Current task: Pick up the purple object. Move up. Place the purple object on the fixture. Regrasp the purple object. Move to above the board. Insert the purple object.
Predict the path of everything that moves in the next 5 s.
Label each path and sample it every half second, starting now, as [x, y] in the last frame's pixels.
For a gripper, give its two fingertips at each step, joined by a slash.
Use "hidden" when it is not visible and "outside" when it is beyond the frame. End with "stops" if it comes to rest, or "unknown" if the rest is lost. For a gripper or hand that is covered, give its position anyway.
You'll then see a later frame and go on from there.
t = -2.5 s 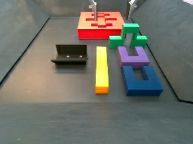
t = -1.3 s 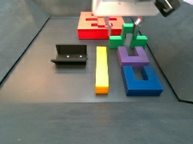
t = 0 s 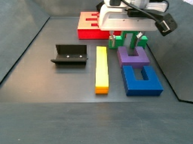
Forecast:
purple U-shaped block: [134, 57] [134, 57] [134, 57] [134, 57] [136, 56] [137, 56] [138, 57] [140, 56] [143, 48] [142, 44] [130, 36]
gripper: [113, 45]/[133, 45] [113, 48]/[133, 48] [112, 48]/[132, 48] [112, 51]/[132, 50] [113, 52]/[132, 52] [119, 52]/[128, 52] [119, 53]/[128, 53] [122, 52]/[130, 52] [123, 44]/[132, 44] [123, 42]/[133, 41] [110, 30]/[121, 31]

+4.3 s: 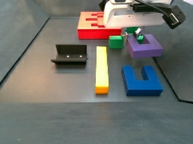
purple U-shaped block: [144, 46] [138, 41] [118, 29] [107, 28] [96, 26] [87, 27] [82, 30] [75, 33] [71, 41] [66, 44] [66, 46]
gripper: [124, 42]/[133, 42] [117, 36]/[126, 36] [100, 21]/[110, 23] [88, 15]/[99, 18] [76, 16]/[87, 18] [70, 14]/[81, 17] [64, 18]/[75, 19] [59, 24]/[70, 25] [56, 30]/[66, 31] [51, 34]/[61, 35] [51, 37]/[61, 37]

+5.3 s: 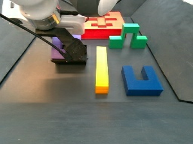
gripper: [52, 37]/[62, 38] [42, 31]/[65, 33] [42, 20]/[66, 26] [42, 17]/[65, 24] [39, 15]/[62, 20] [40, 20]/[63, 21] [39, 22]/[64, 21] [46, 31]/[69, 31] [47, 34]/[70, 34] [47, 40]/[69, 40] [45, 41]/[67, 42]

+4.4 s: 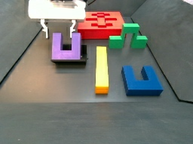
purple U-shaped block: [66, 47] [66, 46] [65, 45] [65, 44] [65, 44] [65, 40] [62, 20] hidden hidden hidden hidden
gripper: [48, 38]/[70, 38] [46, 41]/[68, 42] [50, 41]/[64, 41] [50, 40]/[60, 40] [51, 40]/[61, 40] [52, 41]/[62, 41] [43, 7]/[55, 8] outside outside outside outside

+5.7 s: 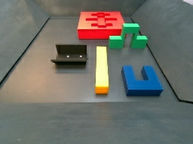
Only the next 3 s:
purple U-shaped block: hidden hidden [99, 0] [98, 1] [99, 3] [101, 6] [102, 7]
gripper: outside outside outside outside outside outside [92, 1]/[98, 2]

